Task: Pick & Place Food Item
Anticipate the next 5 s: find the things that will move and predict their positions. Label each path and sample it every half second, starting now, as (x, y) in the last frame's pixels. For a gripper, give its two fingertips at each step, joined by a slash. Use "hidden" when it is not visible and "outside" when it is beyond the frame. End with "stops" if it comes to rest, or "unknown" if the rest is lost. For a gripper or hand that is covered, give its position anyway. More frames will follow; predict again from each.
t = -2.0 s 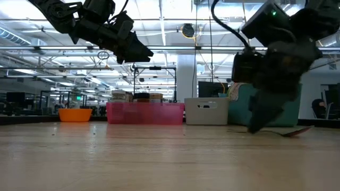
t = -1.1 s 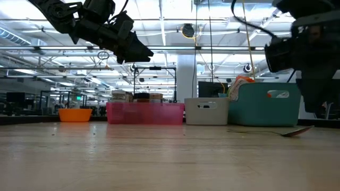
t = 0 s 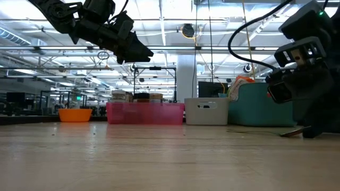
iridescent metal spoon: (275, 132) (254, 120) (224, 63) (205, 28) (201, 26) (192, 21) (189, 19) (194, 29) (209, 65) hidden hidden
robot's left gripper: (151, 59)/(153, 54) (151, 59)/(153, 54) (151, 57)/(154, 52) (158, 34)/(161, 24) (180, 10)/outside (195, 9)/outside (194, 12)/(194, 11) (195, 7)/(195, 7) (217, 65)/(217, 65) (215, 85)/(216, 84) (210, 88)/(216, 86)
robot's right gripper: (289, 119)/(299, 131) (286, 126)/(286, 127) (229, 65)/(229, 66) (213, 53)/(213, 53) (207, 45)/(207, 45) (201, 46)/(201, 46) (201, 48)/(201, 48) (219, 40)/(222, 47) (232, 47)/(234, 52) stops

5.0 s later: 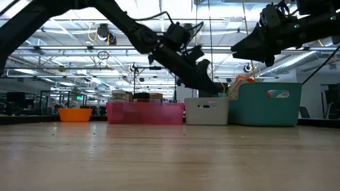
robot's left gripper: (210, 88)/(216, 86) (157, 20)/(166, 17) (101, 22)/(101, 12) (96, 61)/(95, 50) (88, 66)/(87, 57) (89, 63)/(88, 53) stops
robot's right gripper: (232, 46)/(233, 51) (231, 46)/(233, 51) (231, 46)/(233, 51) (232, 48)/(233, 51) (250, 44)/(250, 48) (255, 56)/(255, 59) (255, 64)/(255, 66) stops

